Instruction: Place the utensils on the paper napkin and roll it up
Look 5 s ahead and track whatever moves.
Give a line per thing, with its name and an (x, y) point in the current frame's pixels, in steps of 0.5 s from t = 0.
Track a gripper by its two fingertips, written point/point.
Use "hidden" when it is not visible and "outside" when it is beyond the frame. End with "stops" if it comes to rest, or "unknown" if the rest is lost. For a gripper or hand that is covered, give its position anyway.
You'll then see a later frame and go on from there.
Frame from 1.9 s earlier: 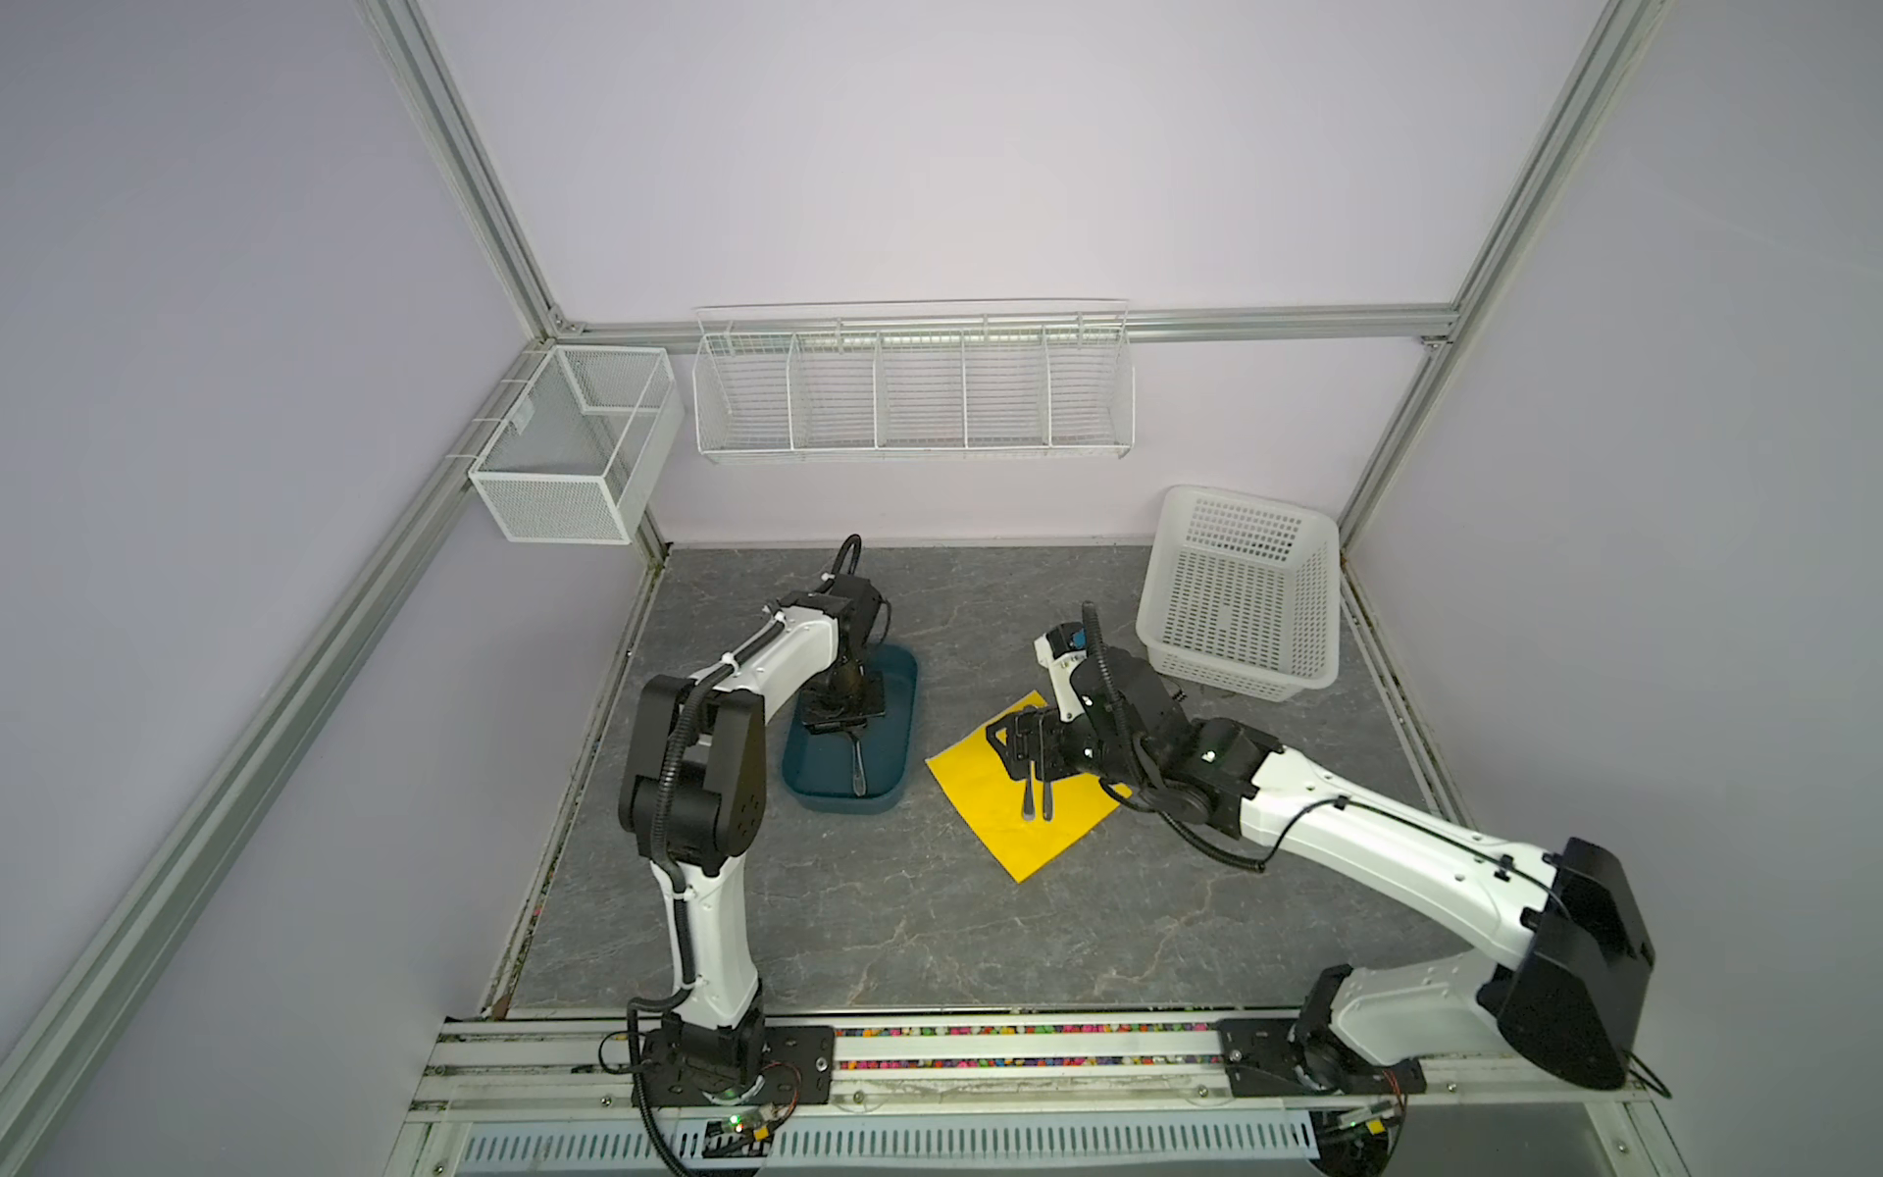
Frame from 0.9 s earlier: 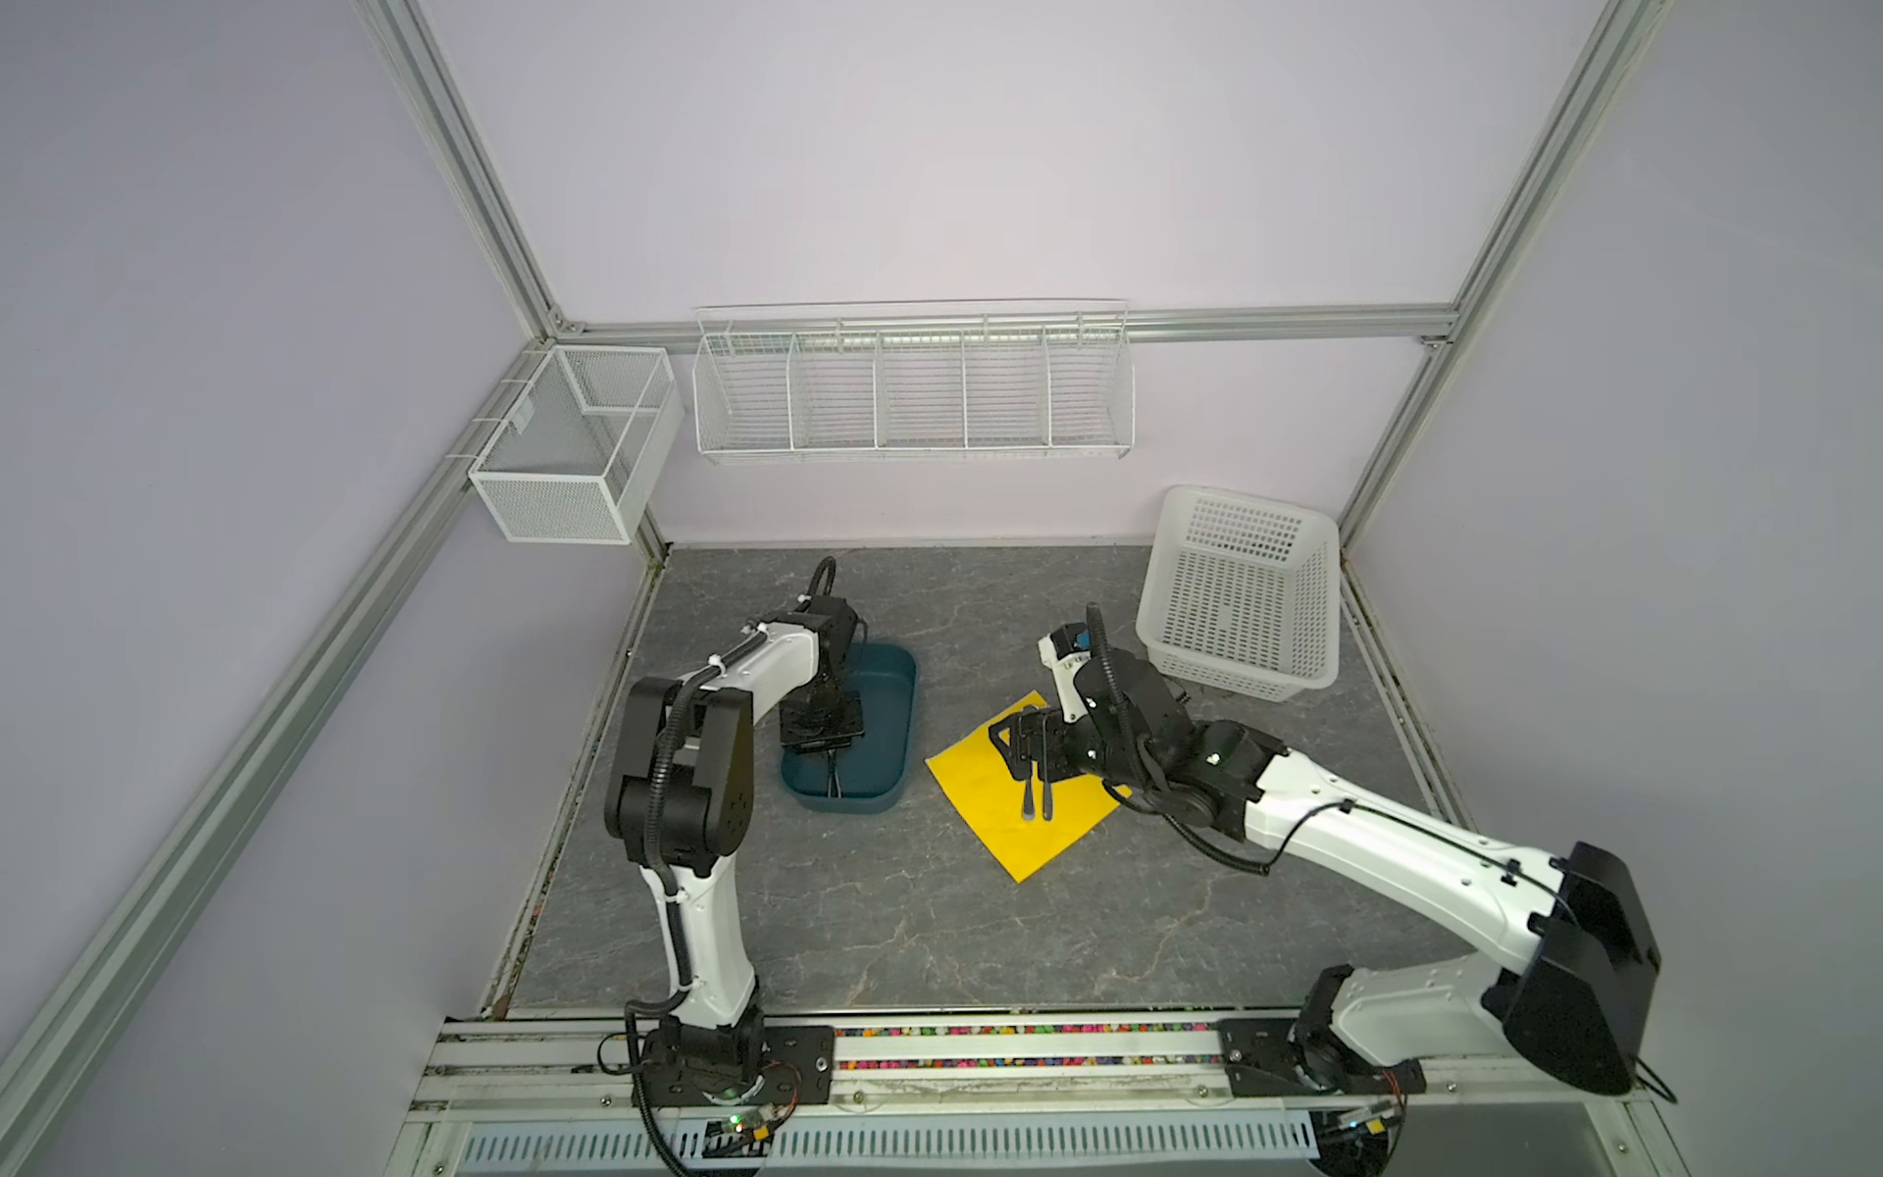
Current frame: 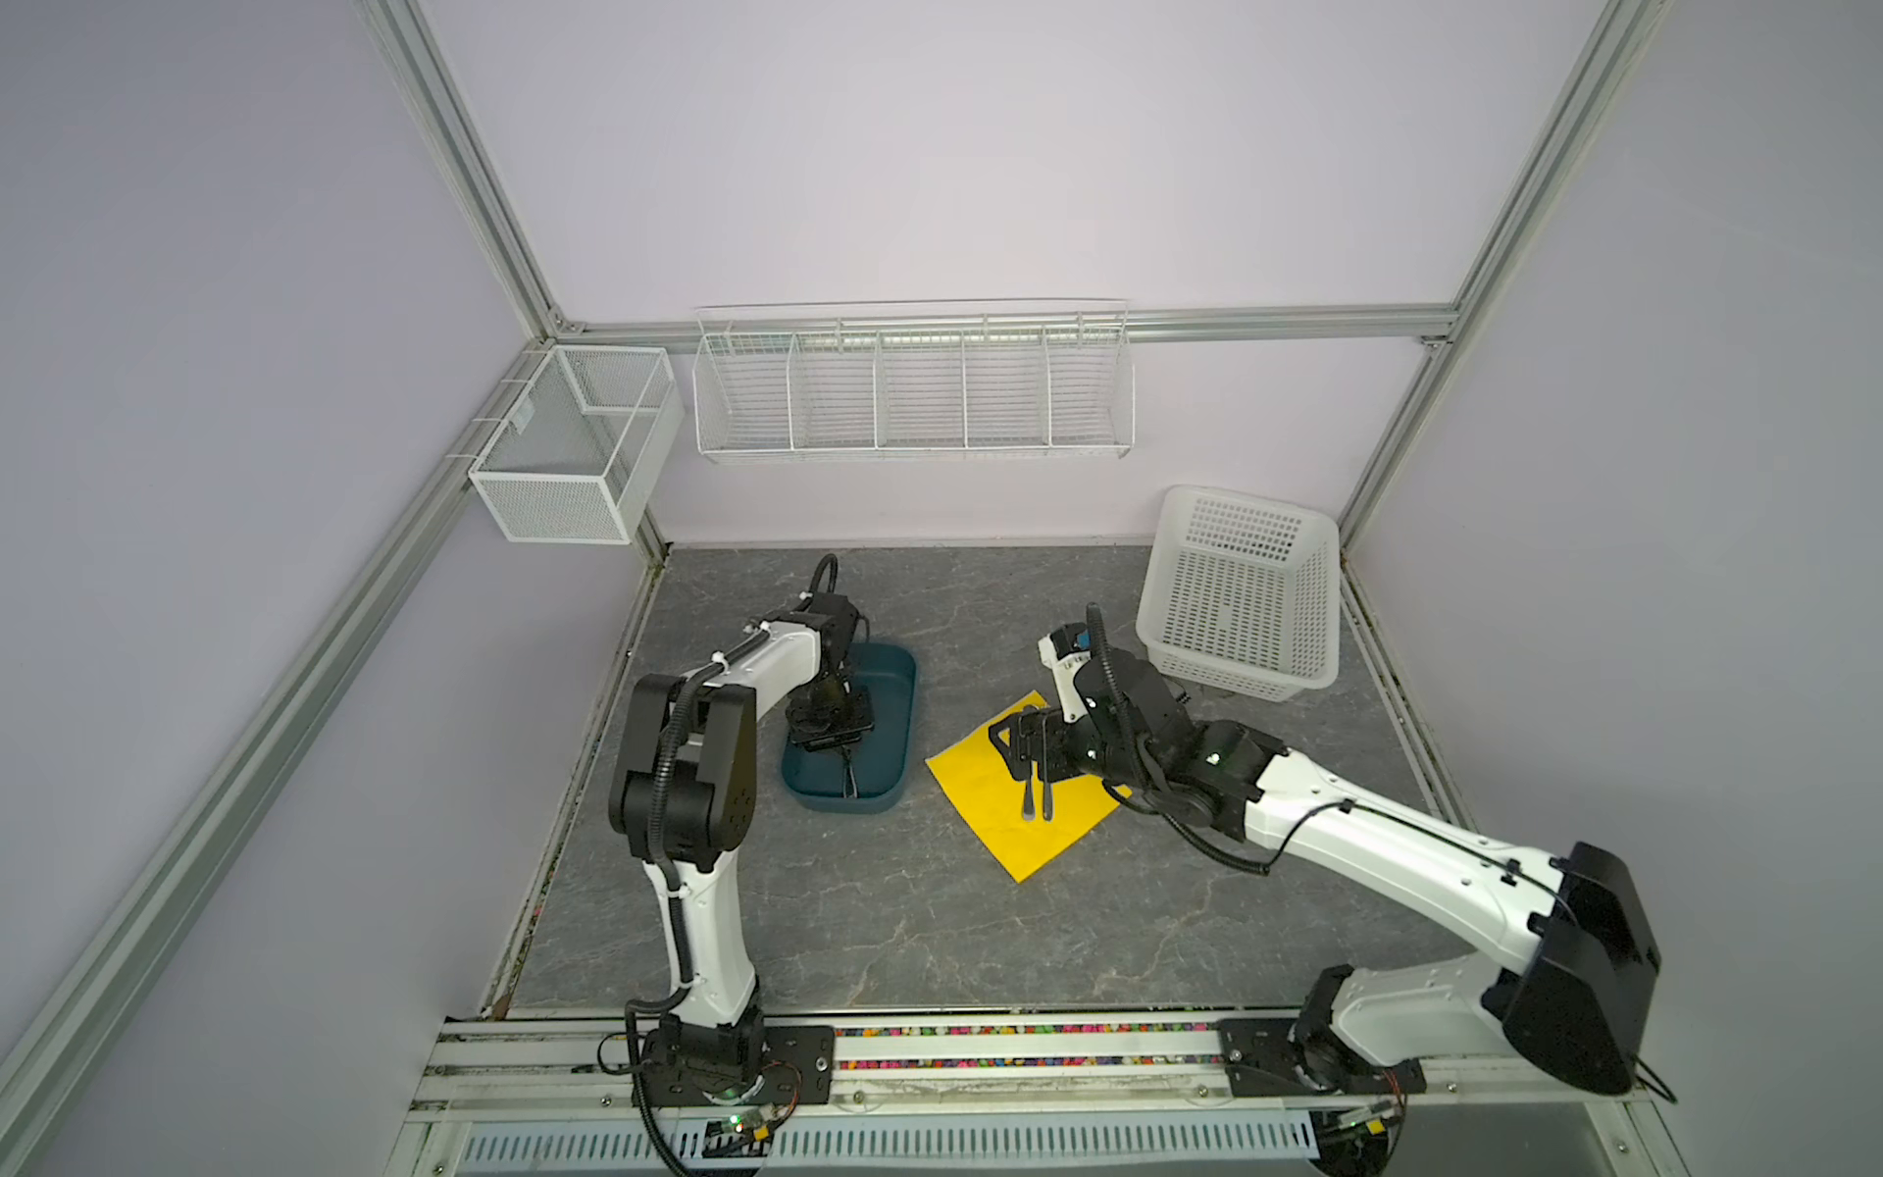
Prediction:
metal knife: (842, 739) (844, 739) (849, 739) (850, 736) (850, 727) (859, 721) (930, 718) (997, 753) stops
left gripper: (835, 747)/(850, 747) (838, 745)/(850, 745) (843, 744)/(855, 744) (844, 737)/(856, 737) (844, 724)/(856, 724) (853, 721)/(865, 721) (924, 718)/(936, 718) (992, 753)/(1003, 753) stops
right gripper: (989, 733)/(1012, 774) (989, 733)/(1012, 774) (996, 730)/(1017, 774) (1000, 727)/(1023, 774) (1000, 727)/(1024, 774) (1012, 727)/(1033, 774) (1027, 724)/(1048, 774) (1041, 727)/(1056, 777) stops

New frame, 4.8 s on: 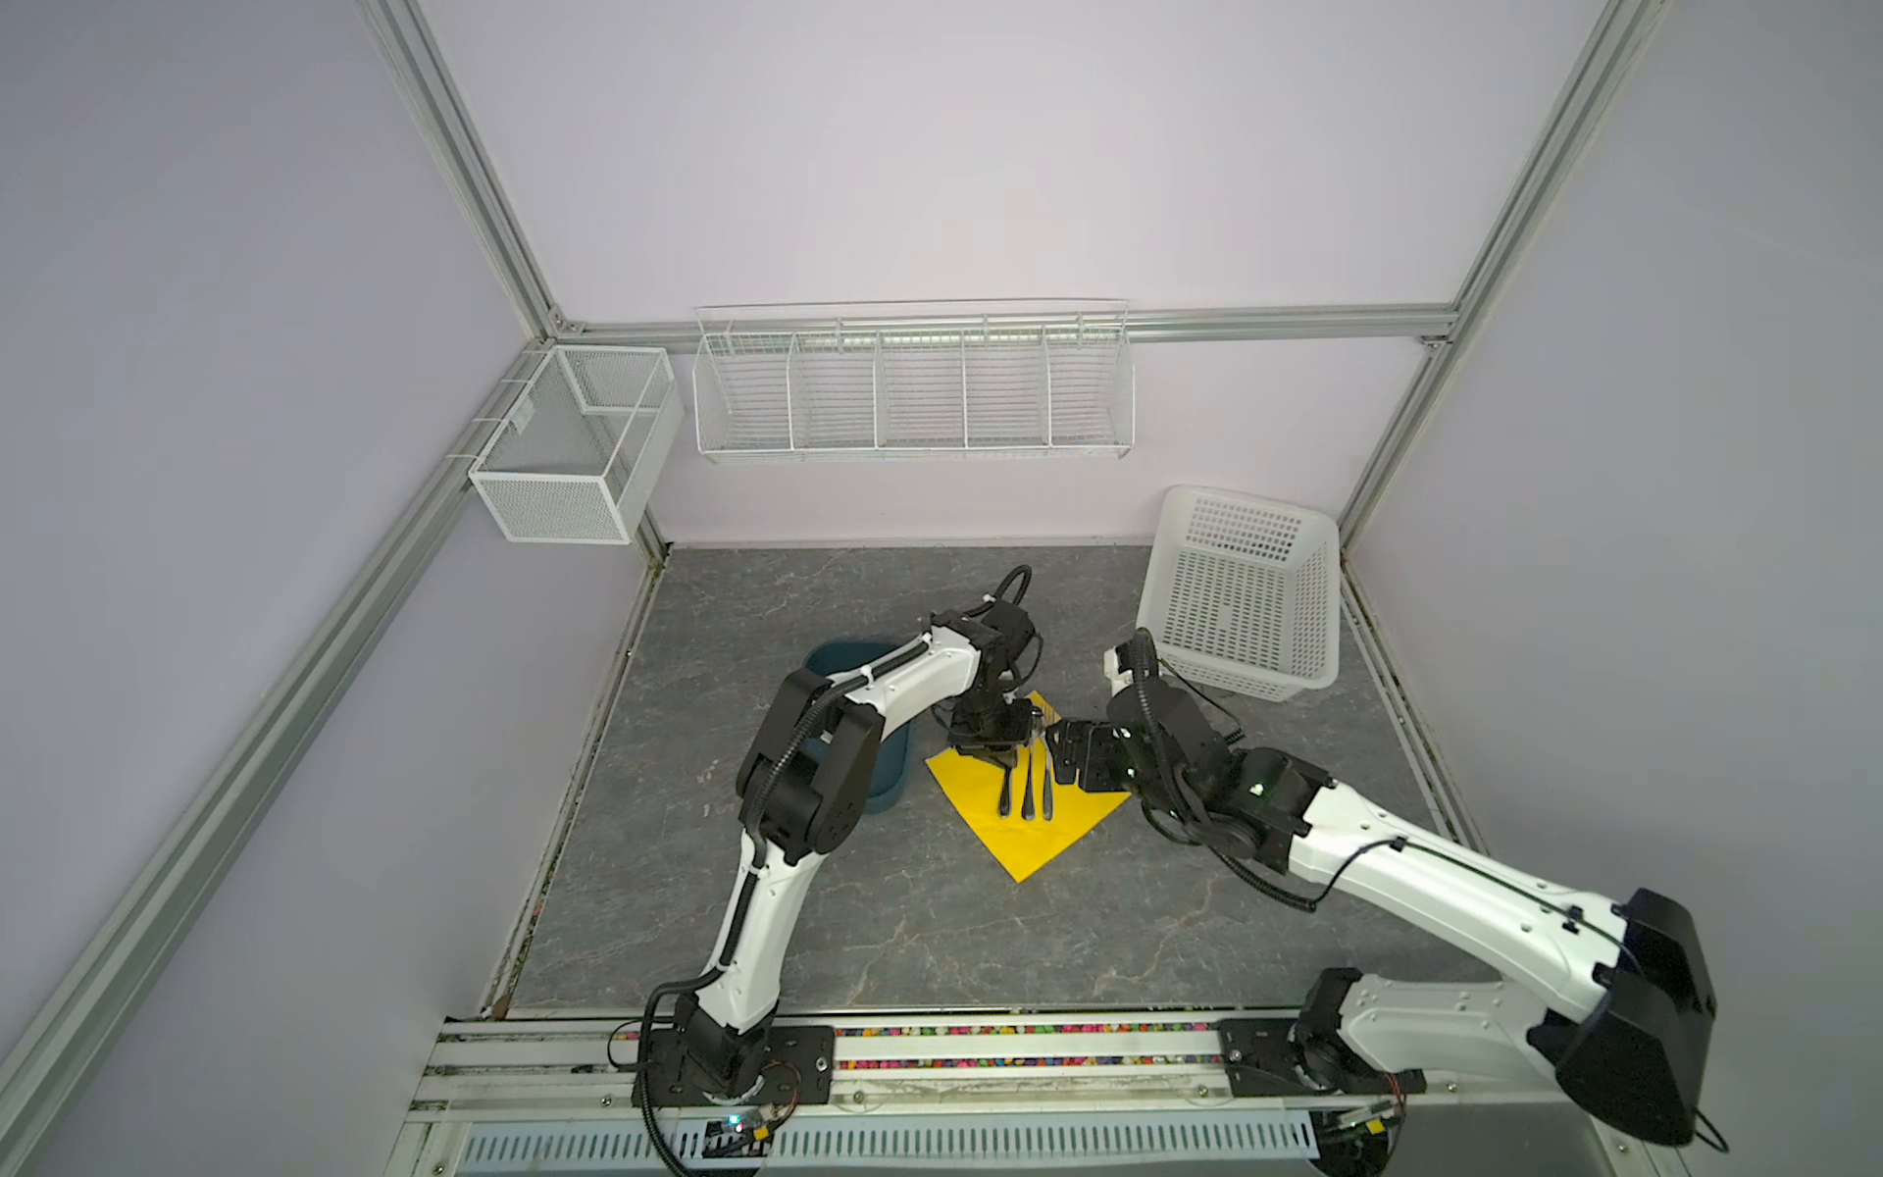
left gripper: (1003, 756)/(1015, 756) (1006, 756)/(1018, 756) (1006, 756)/(1020, 756) (997, 752)/(1017, 750) (976, 749)/(1000, 744) (941, 760)/(963, 752) (903, 780)/(921, 768) (898, 801)/(913, 786) (897, 803)/(912, 789) (931, 811)/(944, 798) (970, 819)/(983, 807)
right gripper: (1045, 730)/(1059, 783) (1045, 730)/(1059, 783) (1045, 730)/(1059, 783) (1050, 731)/(1064, 783) (1060, 738)/(1071, 788) (1049, 768)/(1063, 813) (1015, 818)/(1039, 853) (985, 844)/(1012, 870) (975, 840)/(1001, 864) (984, 808)/(1008, 833) (995, 780)/(1019, 806)

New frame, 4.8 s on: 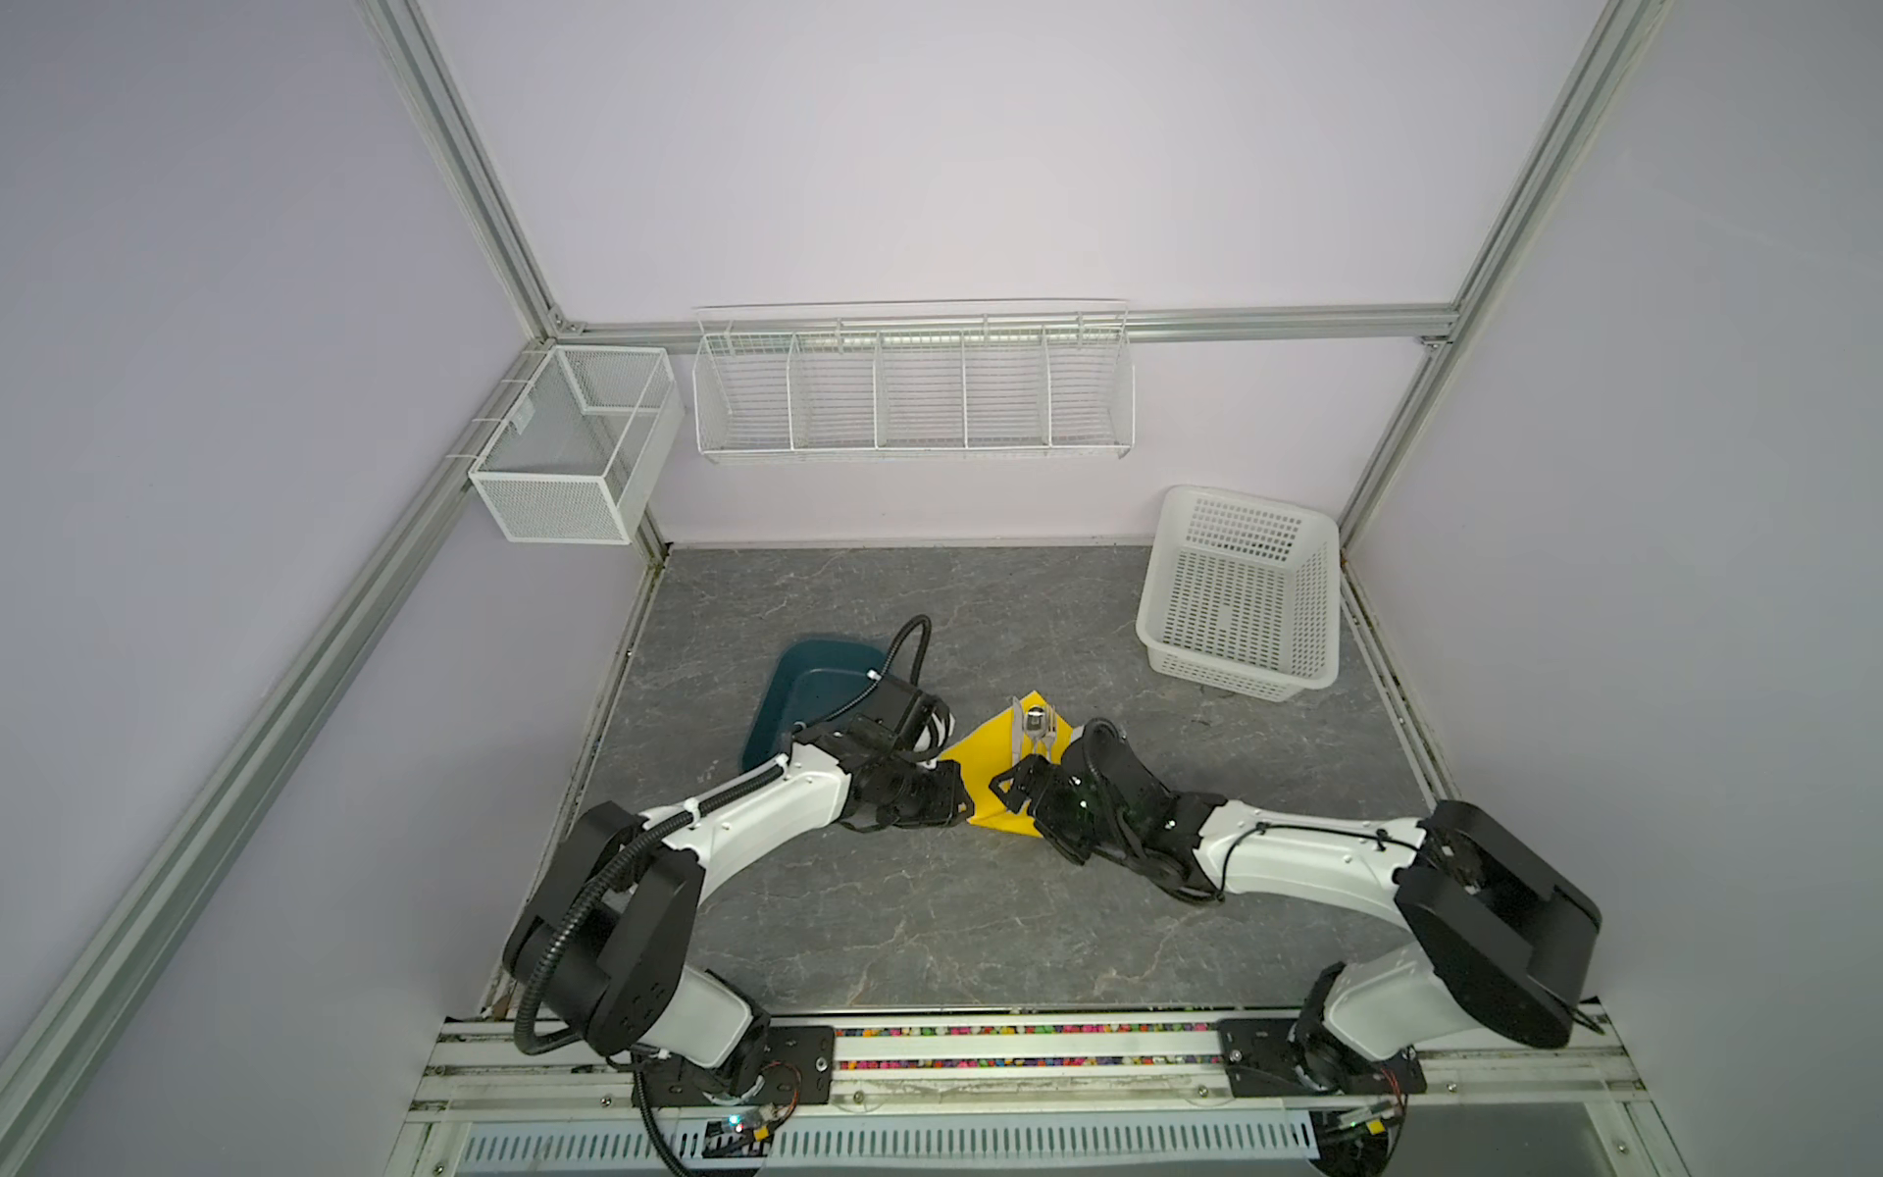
right gripper: (992, 783)/(1015, 809) (1003, 774)/(1027, 800) (1012, 797)/(1039, 827) (1006, 836)/(1024, 853) (1022, 818)/(1034, 836) (1025, 809)/(1039, 826) stops

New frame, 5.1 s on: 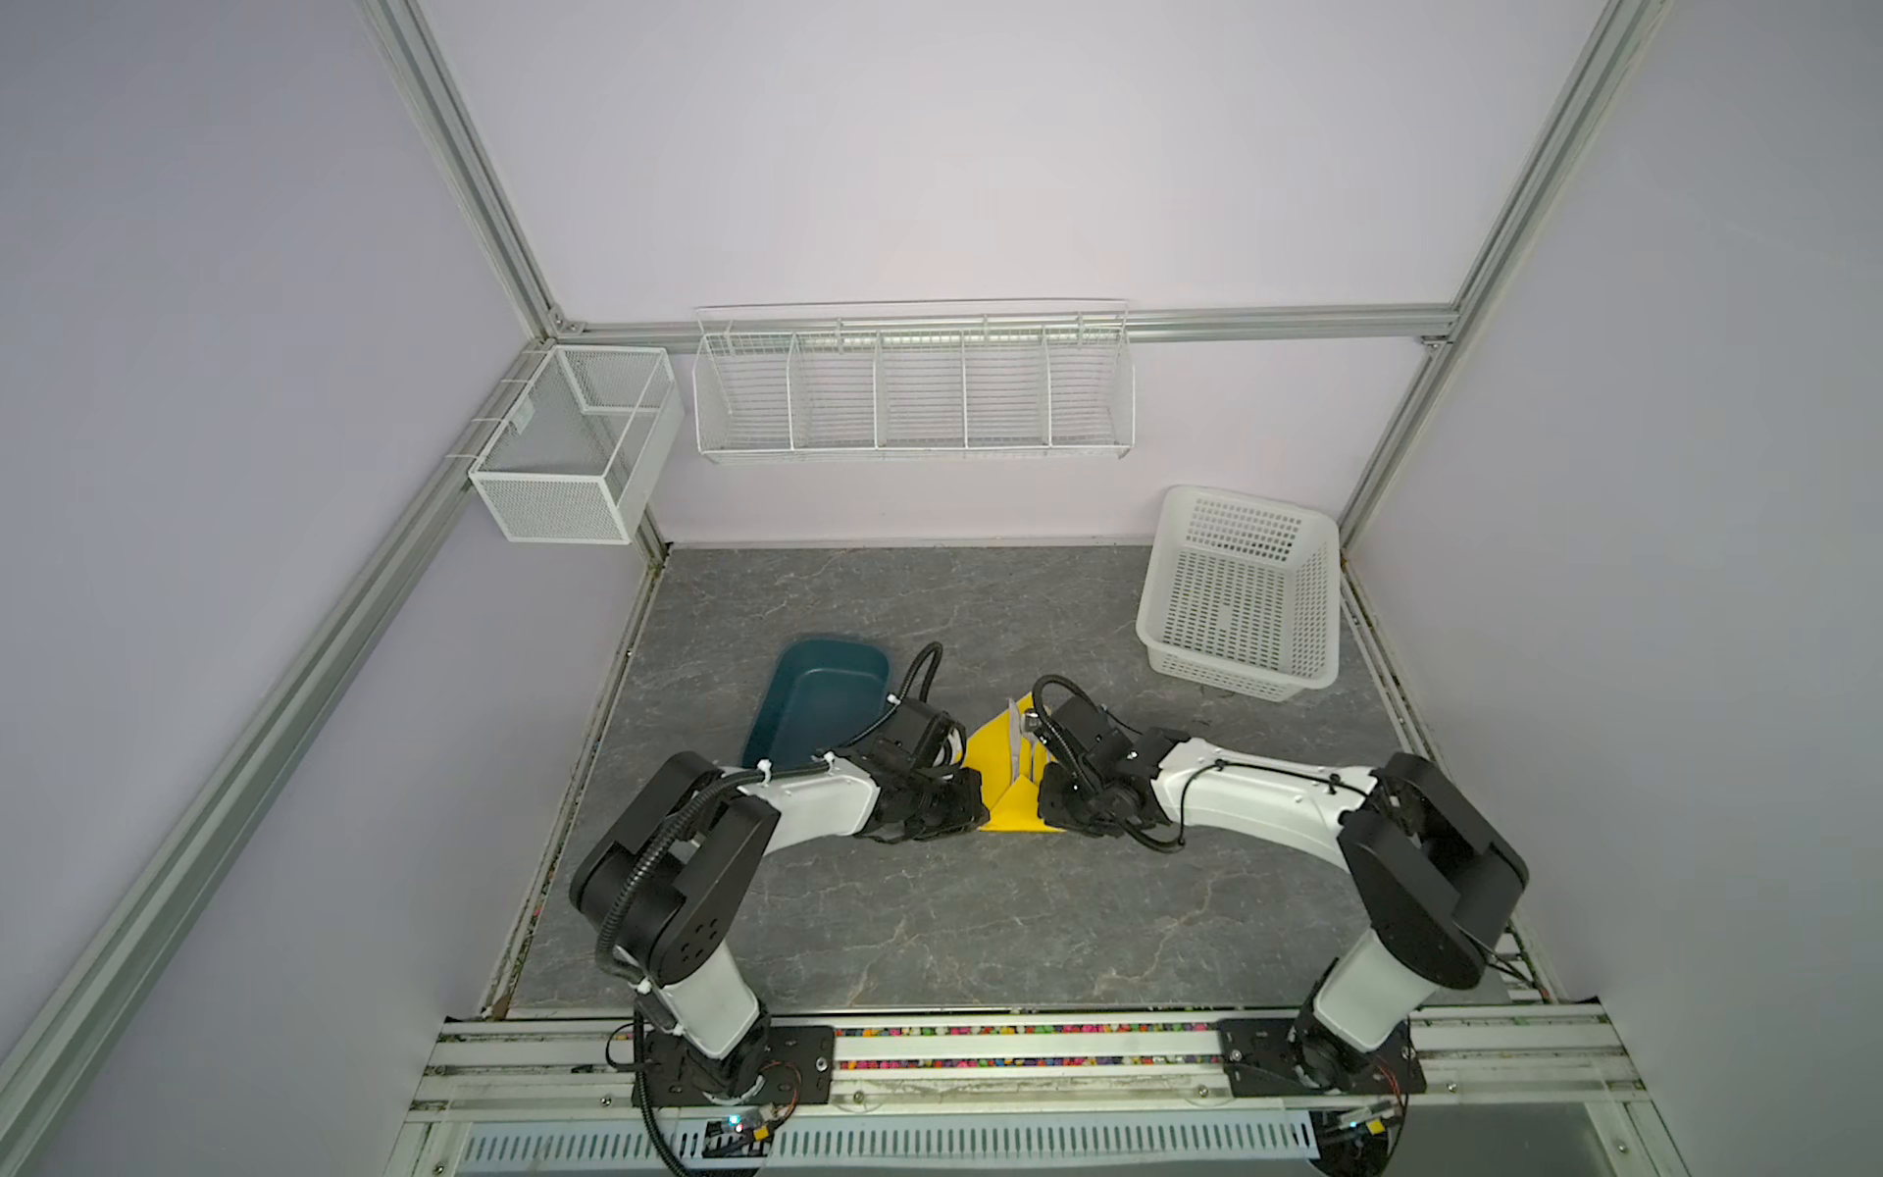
left gripper: (974, 824)/(986, 812) (978, 820)/(991, 808) (982, 816)/(996, 804) (1018, 824)/(1030, 812) (1033, 826)/(1045, 815) stops
right gripper: (1039, 803)/(1048, 821) (1040, 806)/(1049, 824) (1041, 809)/(1050, 826) (1045, 812)/(1053, 830) (1052, 815)/(1061, 830) (1065, 810)/(1075, 825) (1084, 801)/(1097, 817) (1103, 792)/(1118, 809) (1080, 774)/(1100, 794) (1059, 786)/(1092, 812) (1055, 802)/(1084, 832)

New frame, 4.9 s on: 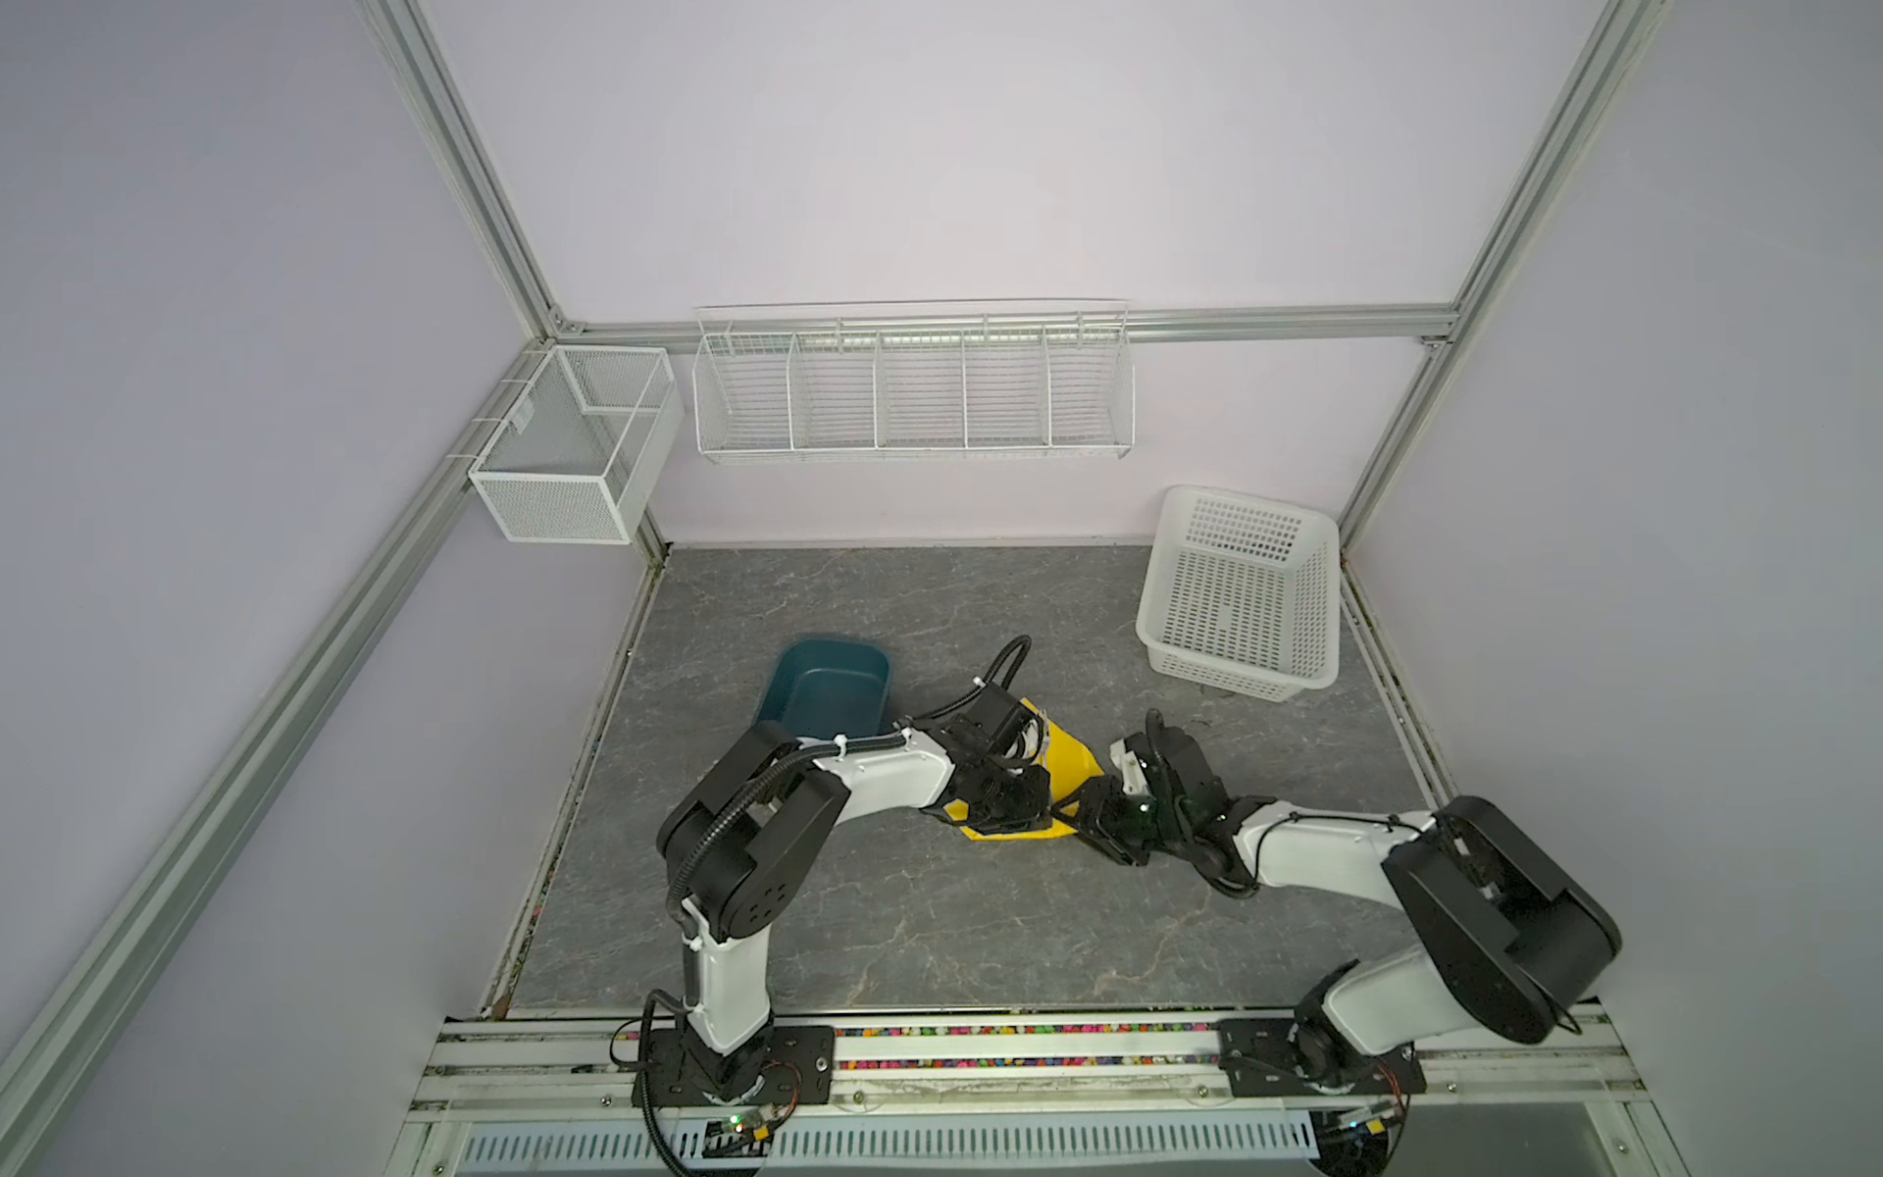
right gripper: (1053, 806)/(1083, 836) (1062, 783)/(1092, 815) (1065, 753)/(1095, 786) (1068, 751)/(1093, 775) (1086, 771)/(1097, 783) (1084, 775)/(1096, 788) (1062, 768)/(1074, 783) (1053, 777)/(1065, 792) (1048, 780)/(1059, 794) (1036, 786)/(1050, 803) (1027, 789)/(1041, 809)

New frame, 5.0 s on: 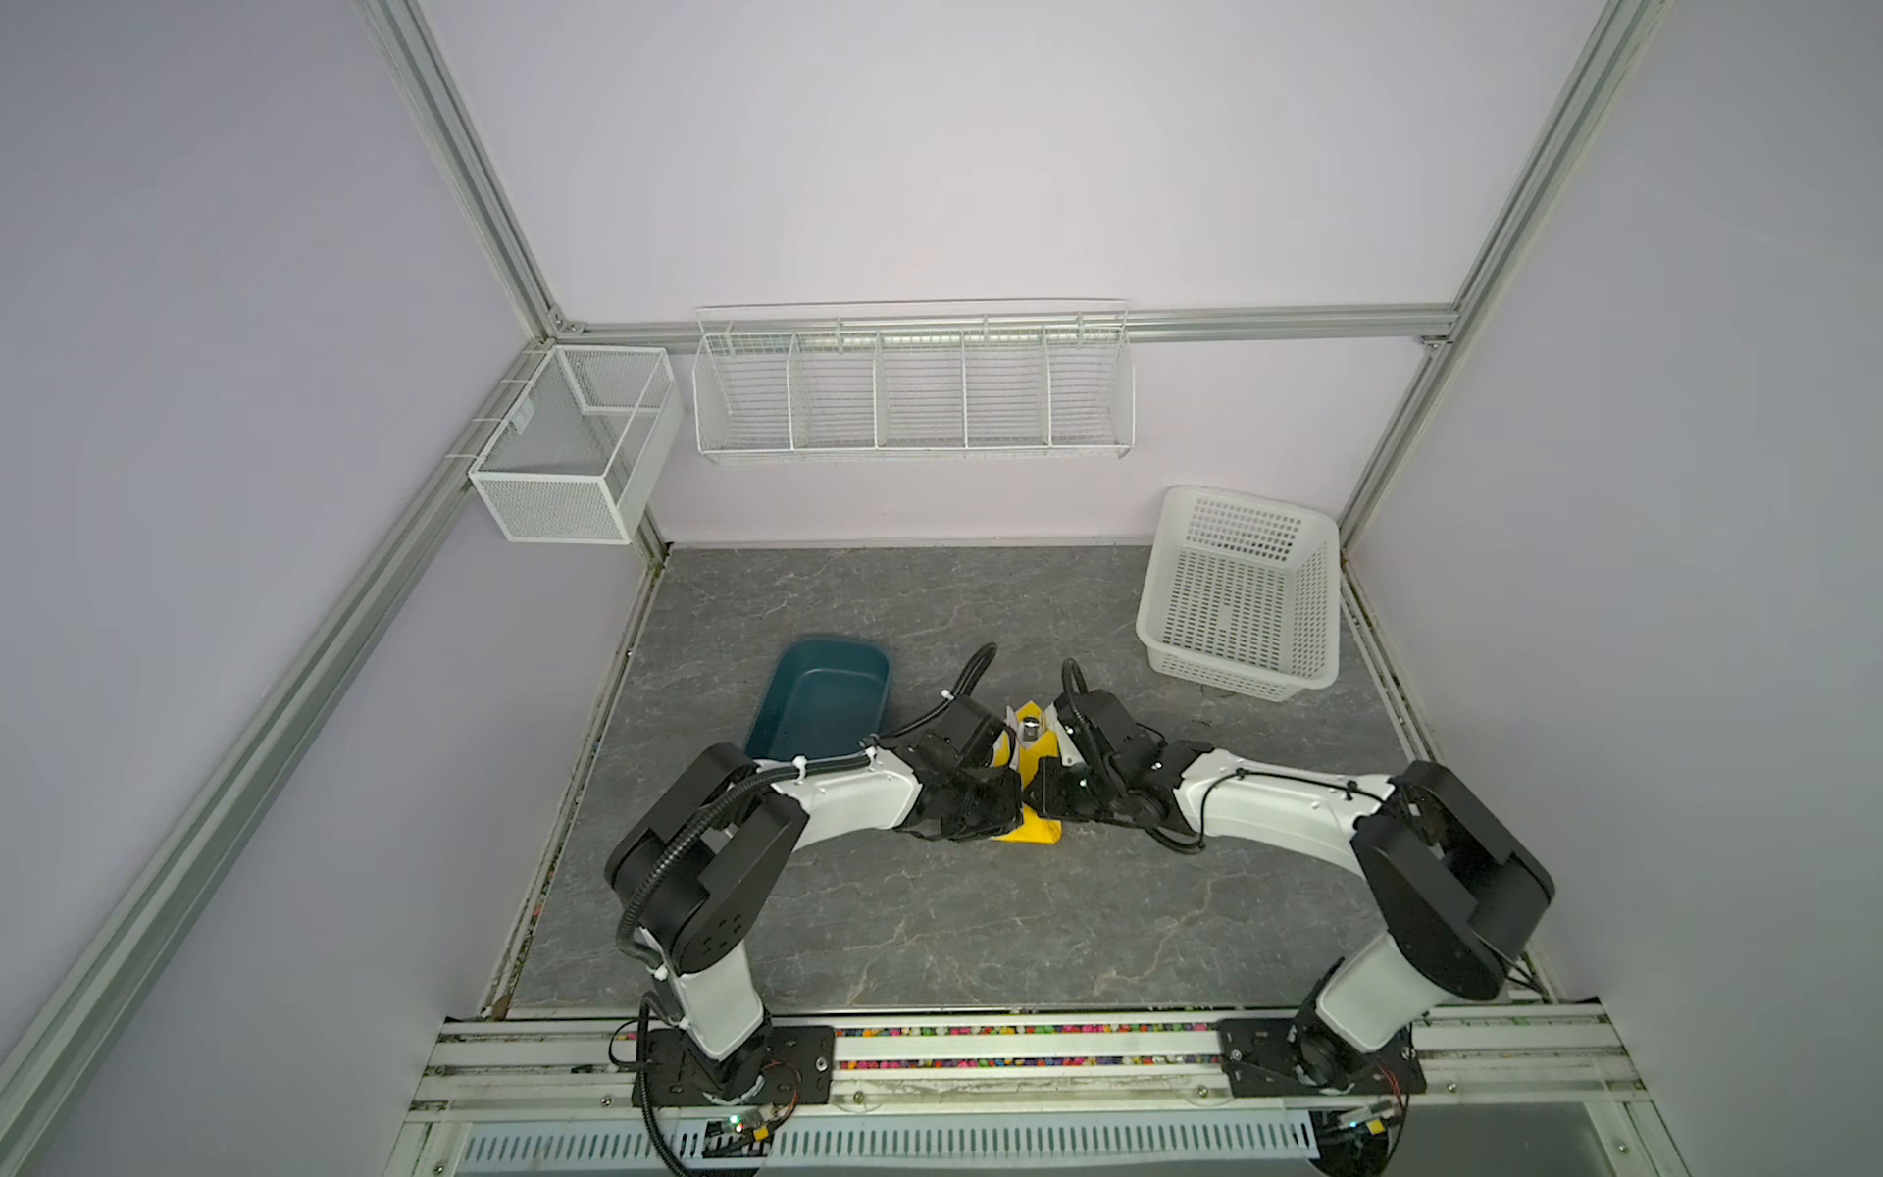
left gripper: (1006, 830)/(1021, 818) (994, 824)/(1006, 809) (980, 806)/(994, 789) (983, 786)/(1000, 768) (986, 794)/(1000, 777) stops
right gripper: (1027, 789)/(1041, 809) (1012, 789)/(1030, 812) (1003, 806)/(1024, 827) (997, 809)/(1018, 833) (997, 809)/(1018, 833) (1015, 809)/(1036, 833) (1028, 813)/(1045, 833) (1033, 820)/(1048, 836) (1029, 825)/(1044, 841) stops

